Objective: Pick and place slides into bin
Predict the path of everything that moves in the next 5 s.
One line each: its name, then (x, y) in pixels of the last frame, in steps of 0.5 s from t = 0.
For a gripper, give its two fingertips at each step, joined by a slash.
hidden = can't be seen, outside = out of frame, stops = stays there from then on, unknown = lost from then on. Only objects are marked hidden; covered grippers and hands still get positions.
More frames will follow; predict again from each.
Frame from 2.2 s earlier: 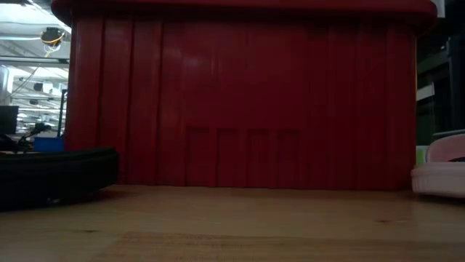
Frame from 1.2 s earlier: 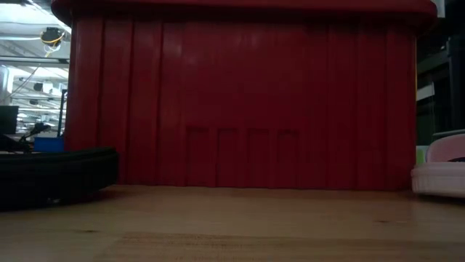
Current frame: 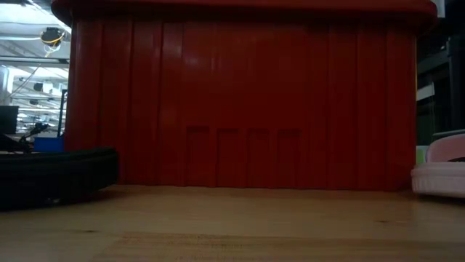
black slide sandal: (33, 178) (33, 178) (33, 178) (33, 178) (35, 177) (43, 173) (52, 171) (55, 177) (57, 180) hidden hidden

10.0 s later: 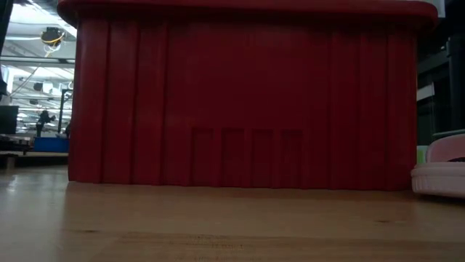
red plastic bin: (245, 91) (229, 90) stops

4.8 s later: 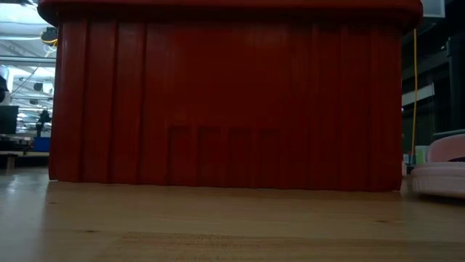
right gripper: outside outside outside outside (371, 87)/(389, 91) (373, 97)/(391, 100) (374, 109)/(393, 112) (374, 119)/(394, 123) (371, 132)/(392, 136) (366, 145)/(388, 148) (363, 151)/(385, 154)

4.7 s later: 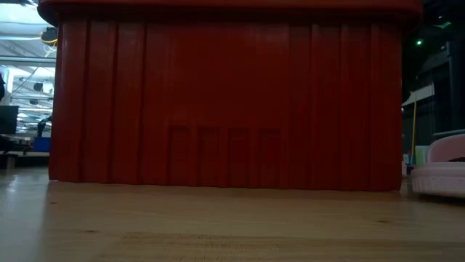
right gripper: (365, 149)/(387, 151) (362, 153)/(384, 155) (360, 156)/(381, 159) (360, 159)/(379, 160) (361, 158)/(375, 160) (361, 156)/(371, 158) outside outside outside outside outside

